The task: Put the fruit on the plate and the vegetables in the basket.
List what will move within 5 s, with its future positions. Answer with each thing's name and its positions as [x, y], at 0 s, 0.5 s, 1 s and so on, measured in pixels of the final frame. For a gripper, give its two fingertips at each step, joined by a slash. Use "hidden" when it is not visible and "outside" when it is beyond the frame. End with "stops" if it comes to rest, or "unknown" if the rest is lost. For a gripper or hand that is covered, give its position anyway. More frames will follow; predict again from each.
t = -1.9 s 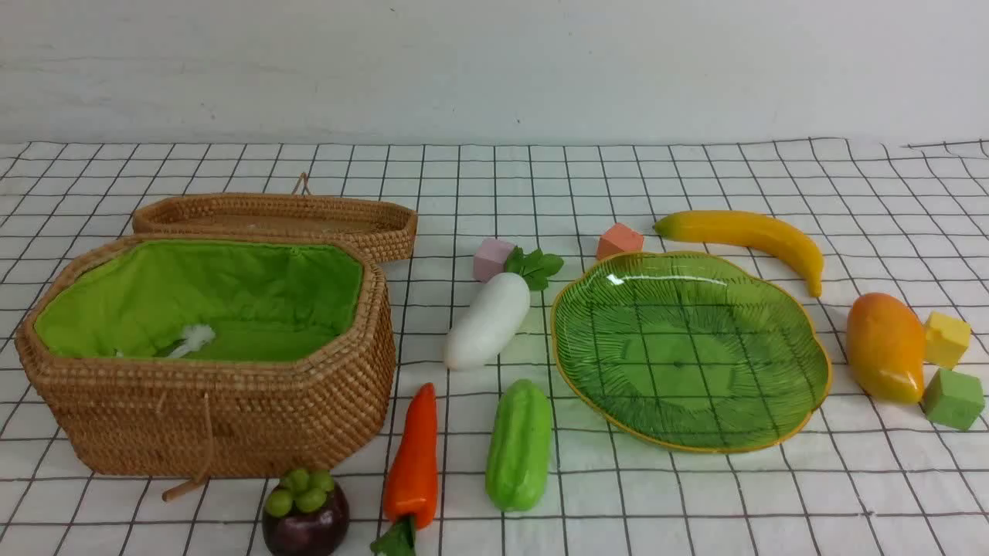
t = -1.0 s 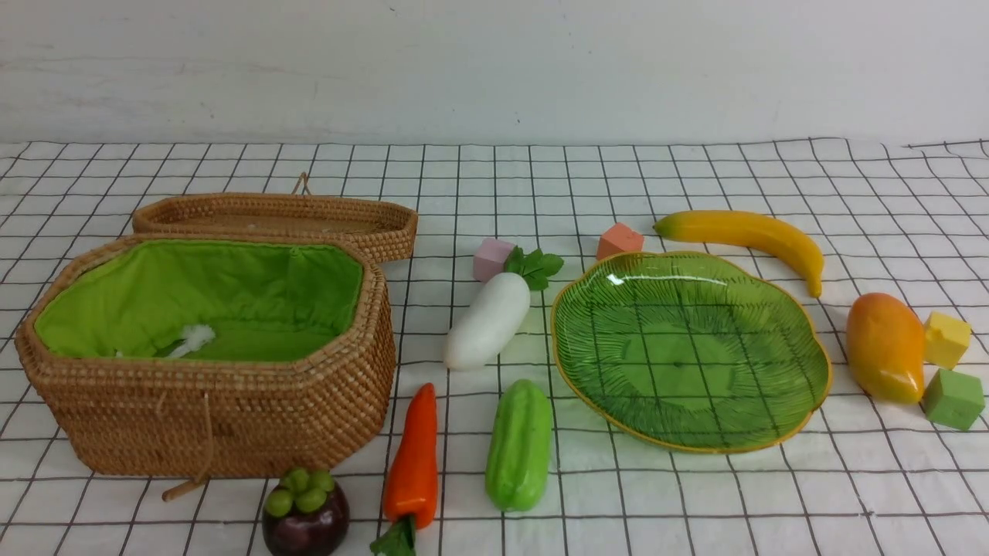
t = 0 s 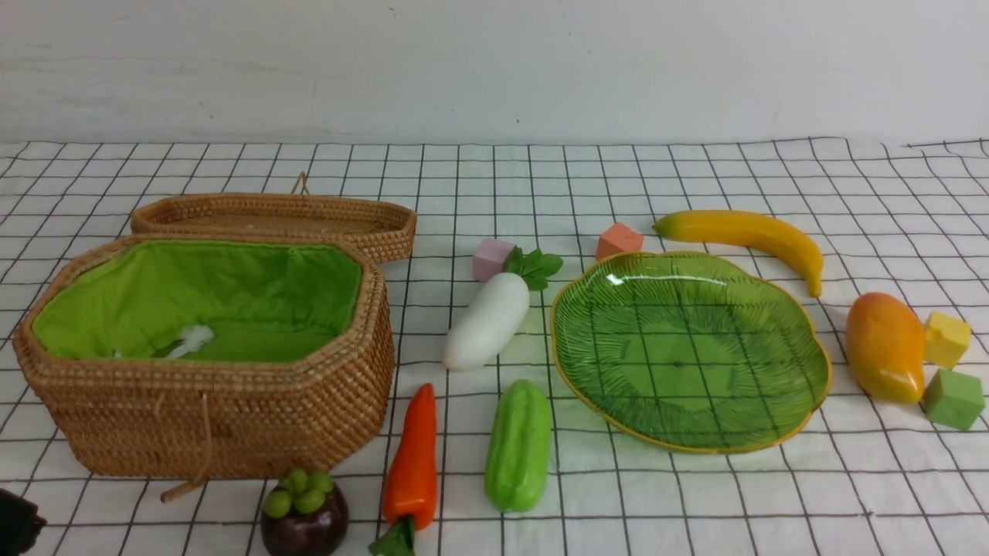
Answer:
purple mangosteen: [304, 516] [304, 516] [304, 516] [304, 516] [302, 516] [298, 517] hidden [694, 367] [739, 375] [762, 365] [750, 327]
robot's left gripper: [20, 525]/[24, 511] [82, 510]/[82, 510] [182, 494]/[182, 494] [261, 498]/[286, 506] [269, 481]/[353, 501] [261, 508]/[330, 523] [456, 415]/[524, 460] [696, 329]/[748, 371] [703, 323]/[767, 373] [607, 279]/[607, 279] [421, 504]/[440, 512]

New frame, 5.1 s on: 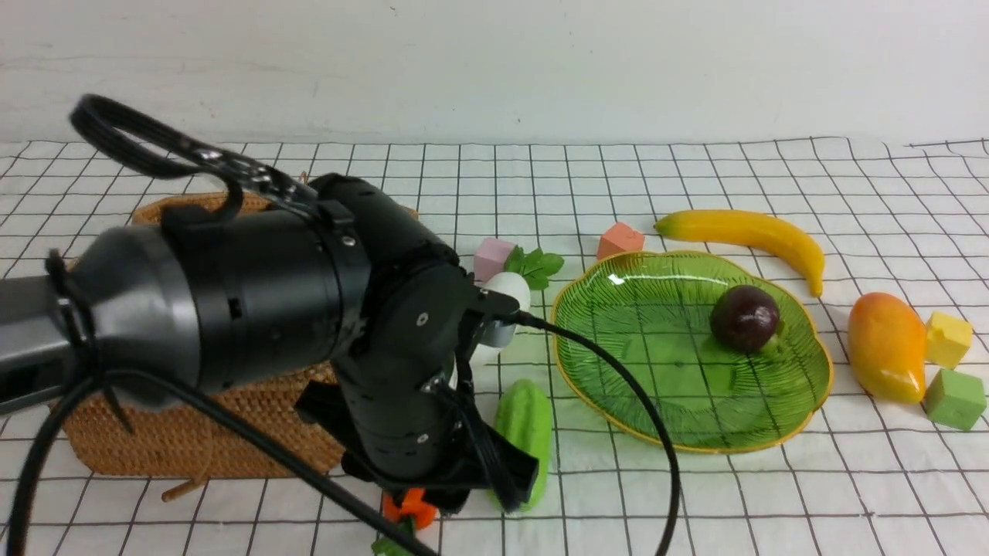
orange carrot: [411, 469] [423, 469] [442, 451] [367, 413] [292, 375] [232, 344] [232, 344] hidden hidden [232, 344] [232, 344]
green cucumber: [519, 445] [519, 445] [519, 445] [519, 445] [519, 445] [519, 445] [519, 445] [519, 445] [486, 439] [380, 288] [270, 259]
robot's left gripper: [411, 486]/[449, 501] [395, 489]/[450, 512] [402, 485]/[454, 504] [200, 322]/[220, 384] [127, 251]/[128, 305] [123, 224]/[139, 303] [432, 376]/[432, 376] [497, 431]/[564, 469] [465, 440]/[514, 467] [396, 289]/[437, 352] [141, 210]/[143, 276]

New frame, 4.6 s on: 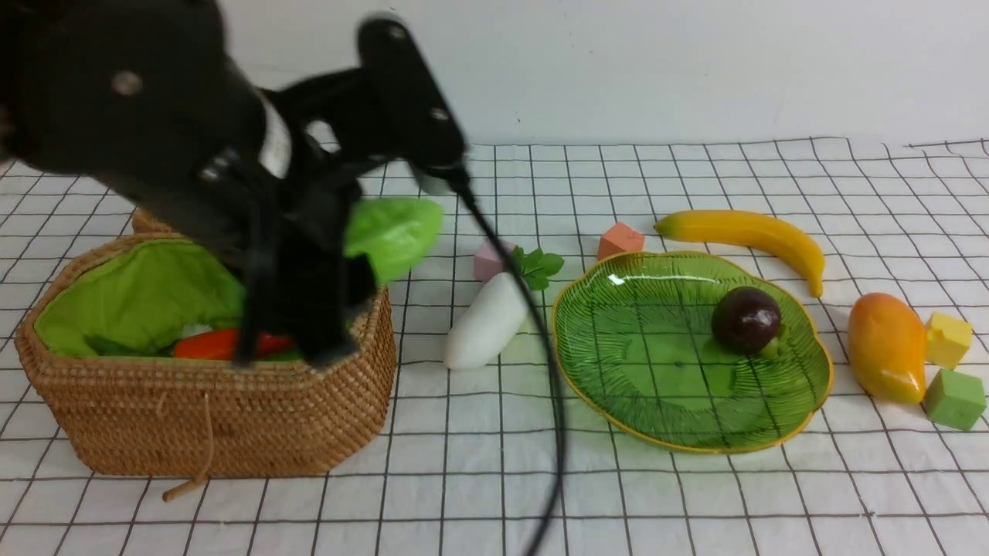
green cucumber: [355, 250] [249, 262] [191, 274] [205, 288] hidden hidden hidden hidden hidden hidden hidden
white radish with leaves: [494, 314] [494, 314] [494, 314] [494, 314] [494, 314] [494, 314] [494, 314] [488, 293] [414, 215] [220, 229] [192, 272]
robot's left gripper: [316, 235]/[346, 305] [150, 216]/[151, 281] [170, 240]/[172, 303] [174, 226]/[187, 289] [192, 220]/[217, 293] [482, 265]/[490, 271] [466, 285]/[517, 331] [472, 322]/[508, 356] [408, 175]/[452, 219] [139, 240]/[141, 307] [151, 254]/[163, 320]

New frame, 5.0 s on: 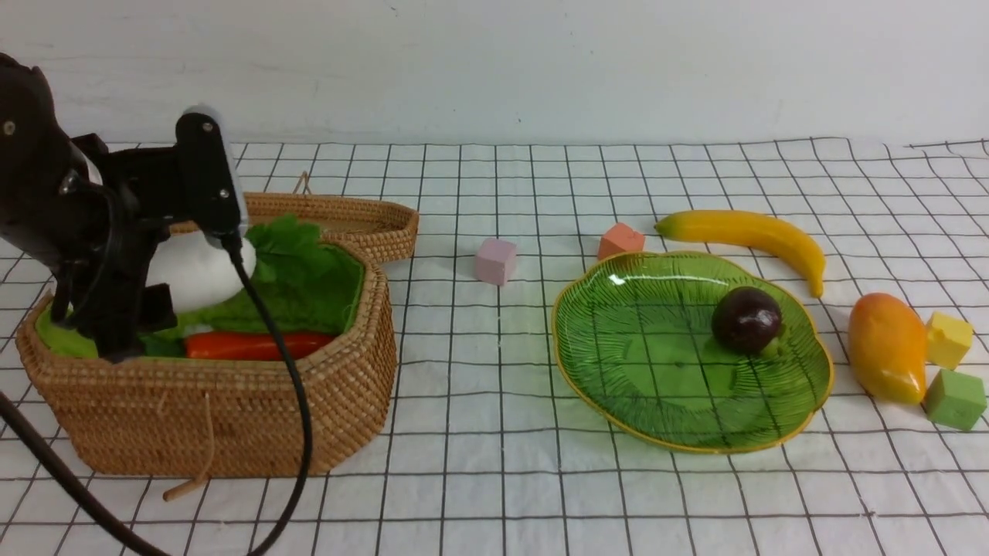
white radish with leaves: [192, 272] [202, 294] [212, 316] [219, 334] [219, 334] [219, 334] [219, 334] [219, 334] [219, 334] [219, 334] hidden
orange mango: [885, 347] [885, 347] [885, 347] [884, 346] [879, 341] [847, 336] [706, 333] [654, 360] [640, 360] stops
robot's left gripper: [151, 254]/[163, 320] [255, 228]/[298, 252] [380, 435]/[380, 435] [279, 430]/[279, 430] [282, 428]/[282, 428] [264, 403]/[264, 403] [263, 395]/[263, 395] [266, 384]/[266, 384] [275, 359]/[275, 359] [303, 361]/[303, 361] [308, 341]/[308, 341]
robot's right gripper: outside outside [888, 280]/[913, 278] [872, 319]/[933, 335] [838, 333]/[905, 354] [839, 326]/[904, 344] [686, 298]/[750, 296] [625, 328]/[692, 310] [790, 224]/[845, 220] [784, 255]/[828, 250] [787, 263]/[813, 260]

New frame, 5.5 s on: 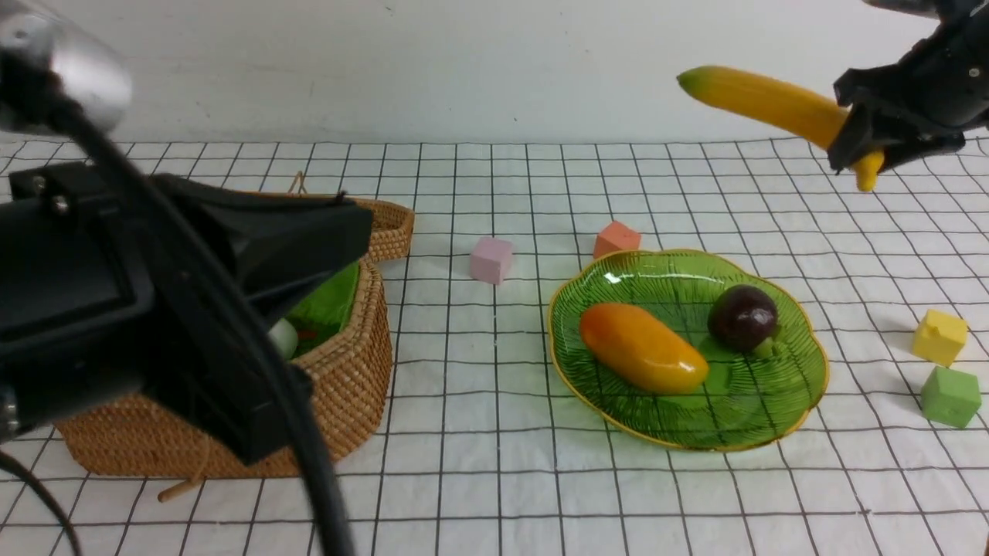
yellow banana: [788, 111] [692, 275] [697, 305] [702, 335] [705, 354] stops
robot's left gripper: [351, 224]/[351, 224] [304, 170]/[305, 170] [301, 179]/[302, 179] [129, 231]/[129, 231] [188, 542]/[188, 542] outside outside outside outside [66, 517]/[66, 517] outside
robot's right gripper: [828, 163]/[861, 167] [724, 318]/[760, 323] [720, 343]/[773, 355] [831, 295]/[881, 299] outside outside outside outside stops

